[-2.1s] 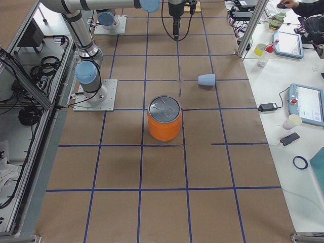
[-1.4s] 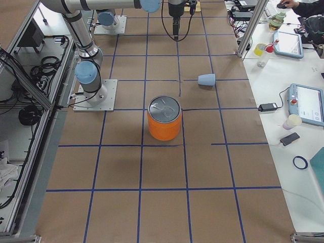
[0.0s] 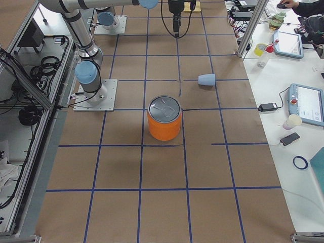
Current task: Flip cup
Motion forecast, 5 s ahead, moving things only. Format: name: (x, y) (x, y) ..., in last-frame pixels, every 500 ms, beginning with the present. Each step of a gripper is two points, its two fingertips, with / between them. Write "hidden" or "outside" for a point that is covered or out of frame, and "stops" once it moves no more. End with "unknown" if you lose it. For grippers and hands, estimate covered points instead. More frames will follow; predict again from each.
light blue cup: (207, 80) (207, 80) (207, 80) (207, 80) (207, 80) (206, 76) (201, 61) (196, 46) (192, 38) (188, 41) (184, 44)
robot's right gripper: (179, 27)/(178, 37) (191, 46)/(190, 55) (199, 63)/(198, 73) (203, 75)/(203, 84) (206, 77)/(206, 86) (207, 77)/(207, 85) (205, 63)/(207, 70) (196, 42)/(204, 46) (188, 38)/(197, 37) (183, 44)/(192, 42) (179, 47)/(188, 45)

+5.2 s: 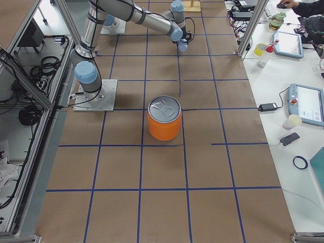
robot's left gripper: outside outside outside outside (180, 8)/(181, 7) (183, 24)/(185, 22) (182, 33)/(185, 31) (182, 38)/(186, 37) (182, 42)/(186, 40) (183, 44)/(188, 42) (186, 42)/(187, 42)
robot's right gripper: (178, 47)/(187, 46) (178, 45)/(189, 43) (179, 36)/(191, 34) (182, 31)/(195, 32) (177, 29)/(188, 35) (171, 29)/(177, 38) (171, 28)/(171, 39) stops

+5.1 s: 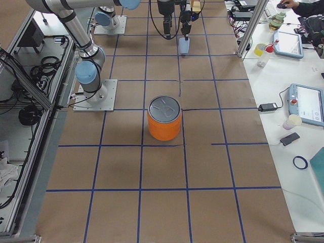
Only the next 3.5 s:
light blue cup: (184, 46) (186, 35) (189, 25) (190, 19) stops
robot's left gripper: (187, 42)/(187, 42) (192, 35)/(192, 35) (193, 25)/(193, 25) (191, 13)/(191, 14) (191, 15)/(191, 16) (190, 18)/(190, 19) stops

